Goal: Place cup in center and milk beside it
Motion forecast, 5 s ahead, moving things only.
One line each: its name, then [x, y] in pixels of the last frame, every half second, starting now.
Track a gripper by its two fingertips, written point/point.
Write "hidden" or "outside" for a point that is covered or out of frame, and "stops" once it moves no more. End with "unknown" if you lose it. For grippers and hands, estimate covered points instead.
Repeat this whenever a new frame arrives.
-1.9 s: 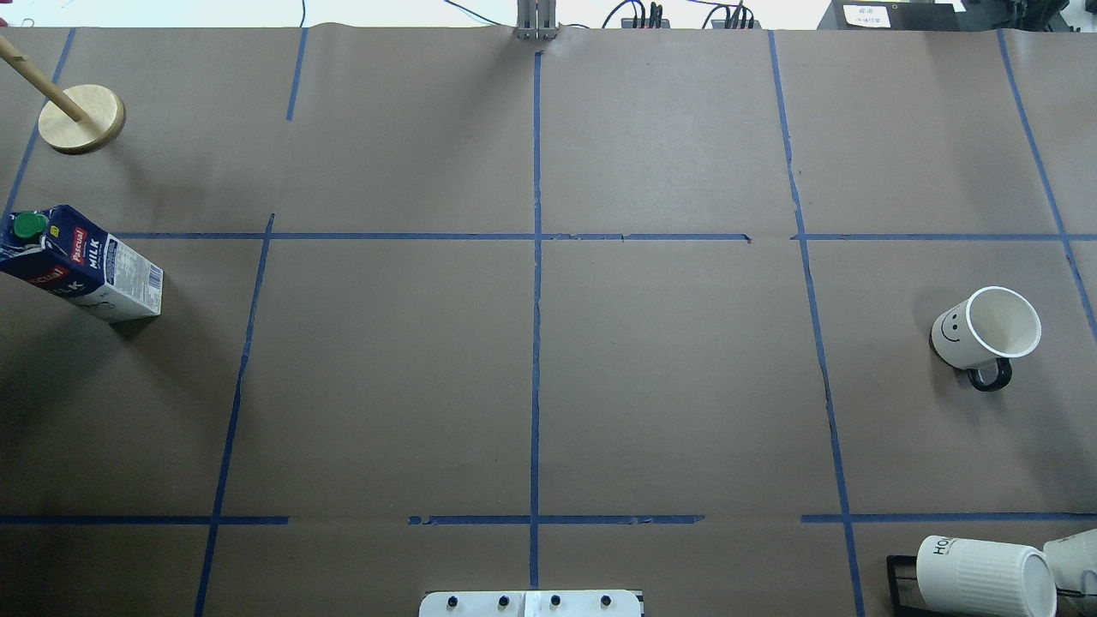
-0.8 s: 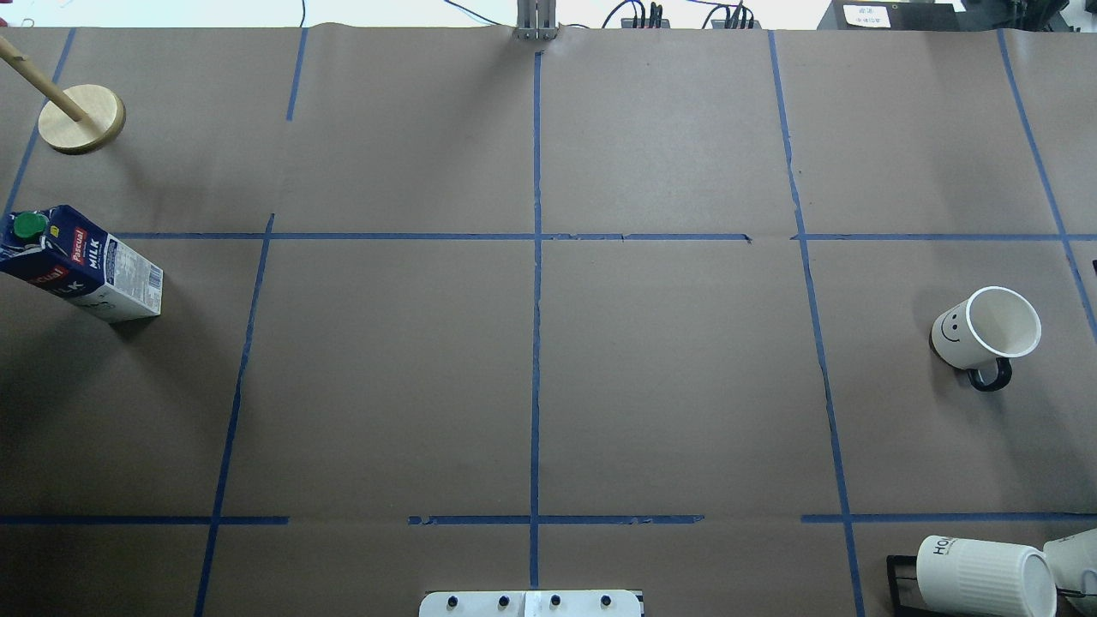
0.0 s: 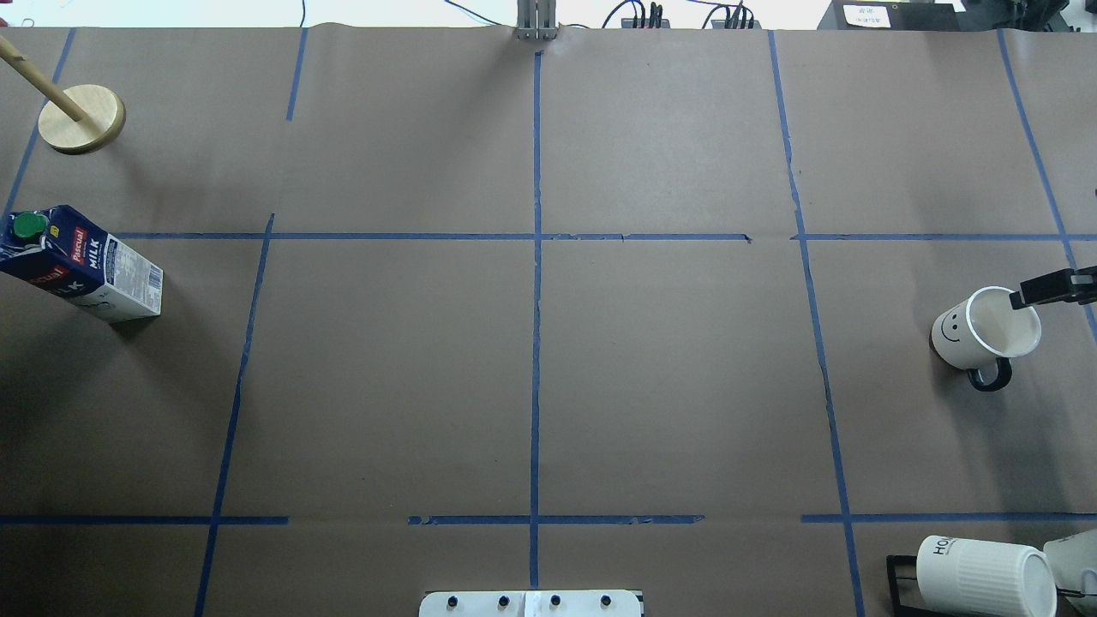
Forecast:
white mug with black handle: [986, 334] [986, 334] [983, 331] [925, 276] [805, 222] [647, 241] [580, 261] [565, 267] stops
robot's right gripper: [1011, 304]/[1071, 299] [993, 324]/[1050, 318] [1007, 325]/[1014, 324] [966, 288]/[970, 288] [833, 213]/[836, 213] [673, 242]/[677, 243] [603, 267]/[606, 268] [593, 269]/[597, 270] [572, 240]/[619, 247] [648, 167]/[718, 171] [888, 140]/[956, 129]

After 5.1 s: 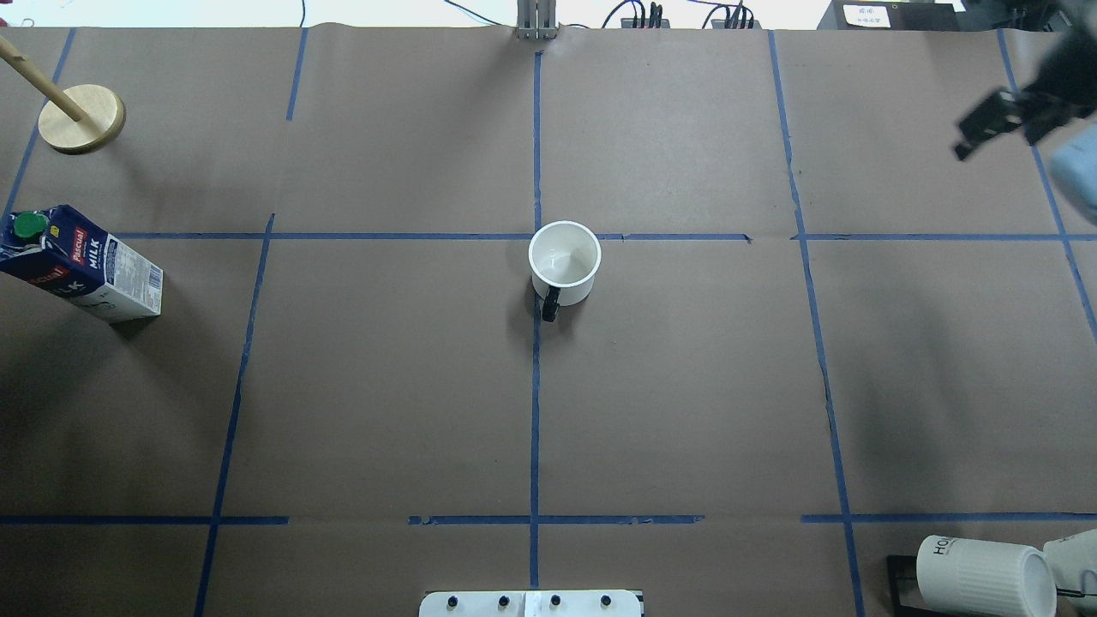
blue and white milk carton: [82, 264] [82, 264] [82, 264] [82, 264] [82, 264] [82, 264] [95, 252] [202, 233] [361, 218] [447, 227] [491, 250]
robot's left gripper: outside outside outside outside/[38, 190] [1, 224]/[72, 222] [21, 246]/[91, 246] [58, 243]/[94, 243] [122, 184]/[153, 184] [329, 183]/[362, 182] [440, 213]/[472, 214] [476, 236]/[506, 237]
robot's right gripper: [964, 156]/[1030, 142] outside outside outside outside outside outside outside stops

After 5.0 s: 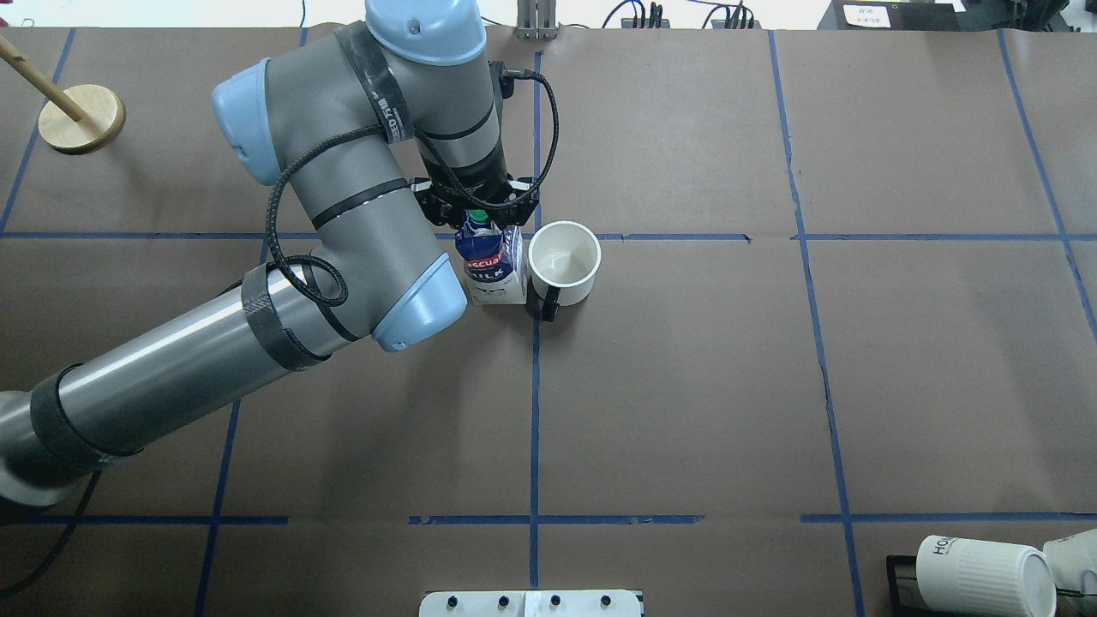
robot's left gripper: [476, 236]/[506, 237] [456, 224]/[522, 225] [407, 176]/[482, 178] [171, 118]/[241, 138] outside outside outside outside outside stops

